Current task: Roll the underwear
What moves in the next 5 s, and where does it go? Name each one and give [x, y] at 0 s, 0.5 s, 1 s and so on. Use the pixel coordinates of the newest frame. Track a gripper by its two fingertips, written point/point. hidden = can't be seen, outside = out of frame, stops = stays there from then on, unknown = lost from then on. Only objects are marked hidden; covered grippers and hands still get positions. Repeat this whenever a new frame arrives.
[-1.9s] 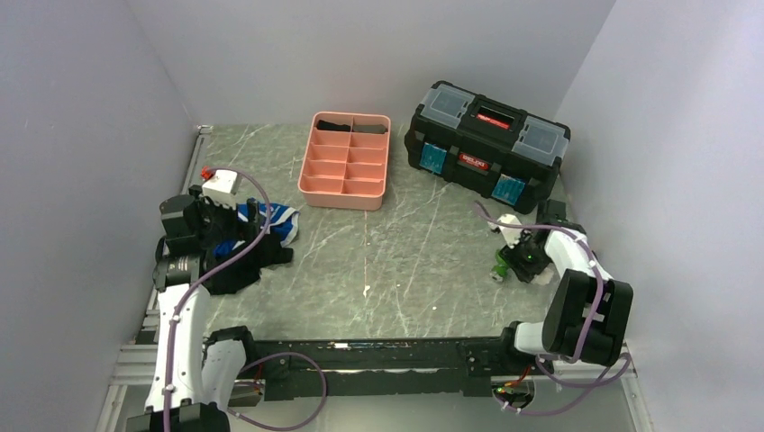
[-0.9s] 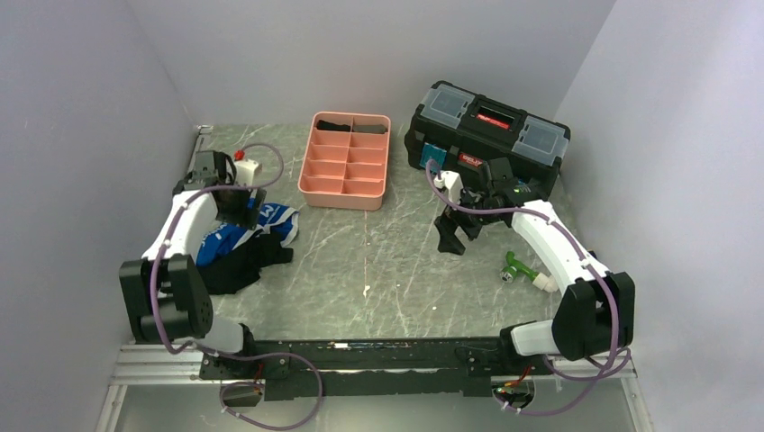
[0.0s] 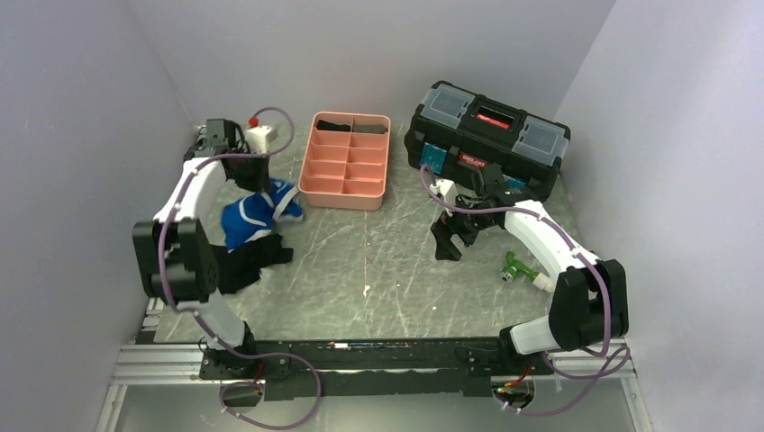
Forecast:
blue underwear with white trim: [259, 214] [419, 260] stops
black garment: [234, 265] [234, 265] [234, 265] [225, 251] [218, 217] [214, 214] stops
pink compartment tray: [345, 161] [345, 161] [345, 161] [345, 161] [345, 161] [348, 159] [361, 151] stops
robot's left gripper: [273, 189]/[273, 189] [343, 190]/[359, 218] [255, 227]/[280, 245] [243, 246]/[243, 246] [213, 176]/[245, 178] [292, 198]/[316, 209] [322, 181]/[346, 191] [313, 179]/[340, 189] [287, 179]/[315, 195] [285, 184]/[313, 202] [318, 188]/[338, 209]
robot's right gripper: [436, 256]/[450, 233] [443, 237]/[463, 213] [444, 250]/[461, 227] [442, 254]/[458, 233] [441, 255]/[457, 234] [441, 255]/[457, 234] [441, 255]/[458, 234] [443, 259]/[458, 238] [433, 244]/[450, 226] [424, 224]/[434, 214] [421, 219]/[421, 219]

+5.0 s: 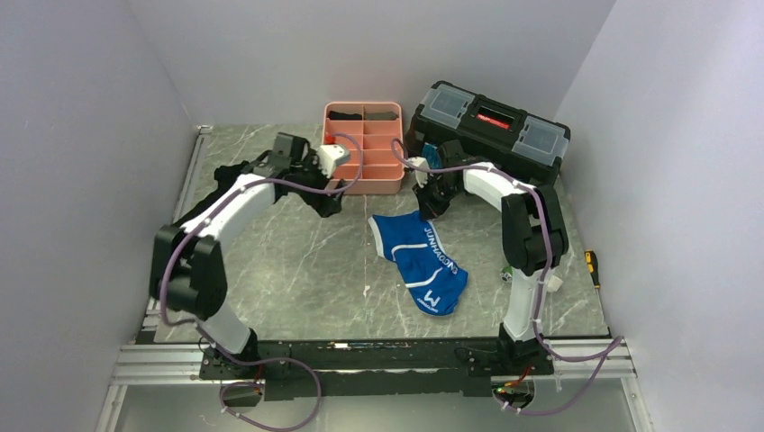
blue underwear with white trim: [420, 260] [421, 259] [421, 259] [421, 259] [420, 258] [394, 190] [399, 219] [401, 270] stops
robot's left gripper: [322, 188]/[341, 210] [374, 203]/[383, 221] [382, 214]/[386, 228] [380, 224]/[381, 229] [375, 226]/[375, 226] [362, 157]/[362, 157] [358, 211]/[358, 211] [340, 218]/[341, 220] [311, 208]/[332, 228] [337, 228]/[350, 247] [354, 232]/[364, 241]
robot's right gripper: [420, 219]/[420, 219] [420, 210]/[420, 210] [422, 217]/[422, 217] [423, 218]/[423, 217] [423, 212]/[423, 212] [422, 157]/[423, 156] [434, 189]/[435, 188] [414, 195]/[415, 194] [407, 213]/[421, 195] [420, 259]/[425, 242] [419, 309]/[418, 292]

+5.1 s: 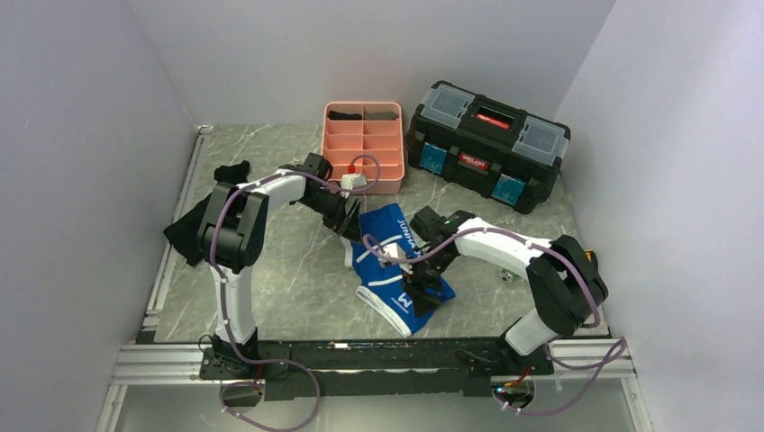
robot's left gripper: [353, 235]/[363, 243] [346, 234]/[359, 242] [338, 229]/[354, 239] [340, 227]/[352, 241] [344, 253]/[352, 262] [345, 259]/[356, 266] [344, 241]/[353, 257] [375, 273]/[372, 304] [410, 310]/[398, 340] [405, 321]/[393, 349] [403, 329]/[388, 358]
robot's right gripper: [416, 316]/[413, 299] [412, 335]/[407, 320] [414, 340]/[407, 317] [402, 317]/[397, 290] [407, 329]/[401, 305] [410, 333]/[405, 310] [420, 305]/[419, 279] [437, 298]/[438, 282] [439, 300]/[442, 288] [440, 300]/[444, 288] [447, 297]/[452, 285]

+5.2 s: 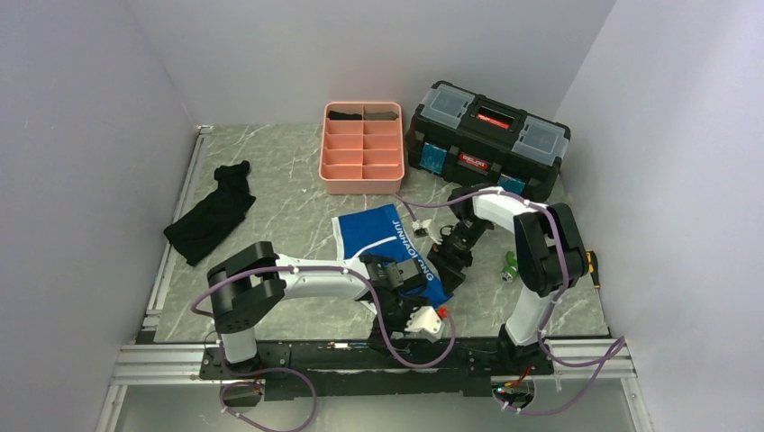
blue underwear with white trim: [389, 265] [391, 268] [393, 270] [395, 269] [408, 259] [415, 254] stops
robot's left gripper: [402, 327]/[388, 357] [396, 294]/[386, 329] [333, 232]/[342, 266] [328, 240]/[336, 272] [338, 240]/[344, 271] [369, 224]/[377, 250] [382, 243]/[388, 264] [375, 253]/[380, 274] [356, 253]/[361, 276] [335, 242]/[343, 266] [354, 269]/[354, 297]
robot's right gripper: [446, 294]/[450, 280] [428, 261]/[433, 246] [388, 238]/[393, 226] [386, 233]/[396, 223] [409, 228]/[424, 218] [419, 225]/[435, 214] [417, 226]/[434, 211] [427, 268]/[438, 253] [433, 297]/[437, 278] [430, 315]/[430, 293] [437, 280]/[443, 261]

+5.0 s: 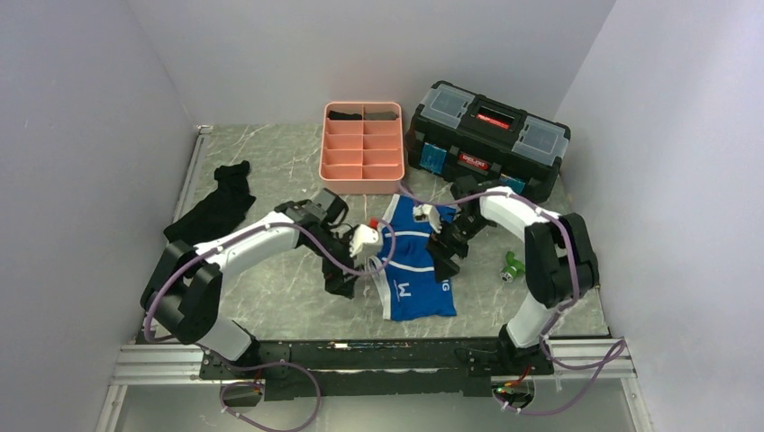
robot's left gripper: [353, 268]/[354, 296] [392, 298]/[382, 328] [392, 314]/[380, 342] [389, 309]/[379, 340] [388, 307]/[380, 335] [390, 312]/[386, 326] [389, 319]/[388, 321] [385, 314]/[385, 314] [387, 287]/[387, 287] stops
robot's right gripper: [437, 280]/[442, 261] [436, 257]/[444, 245] [422, 231]/[433, 223] [429, 236]/[440, 225] [443, 238]/[455, 226] [447, 245]/[459, 234] [451, 247]/[463, 235] [467, 271]/[477, 251] [462, 304]/[465, 278] [448, 312]/[448, 284] [444, 320]/[443, 292]

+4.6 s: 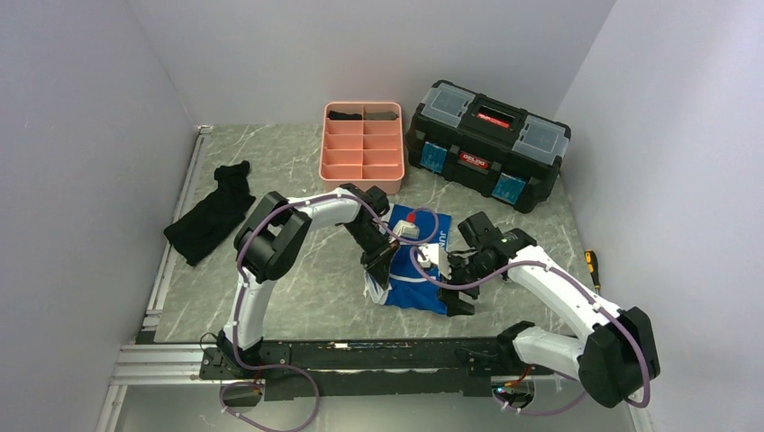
blue underwear with white trim: [413, 260] [413, 260] [413, 260] [412, 261] [411, 261] [412, 255] [412, 245] stops
robot's left gripper: [388, 288]/[388, 288] [387, 288]/[387, 288] [387, 287]/[387, 288] [383, 291]/[383, 291] [374, 291]/[374, 291] [387, 234]/[387, 235] [393, 215]/[393, 215] [398, 206]/[399, 206] [396, 206]/[396, 207] [396, 206]/[397, 209] [390, 204]/[398, 218]
robot's right gripper: [447, 314]/[447, 285] [444, 321]/[443, 292] [443, 314]/[443, 299] [442, 307]/[441, 306] [439, 302]/[439, 301] [446, 266]/[447, 265] [449, 240]/[449, 240] [452, 238]/[453, 236] [450, 235]/[451, 233] [449, 237]/[450, 234] [450, 236]/[456, 228]

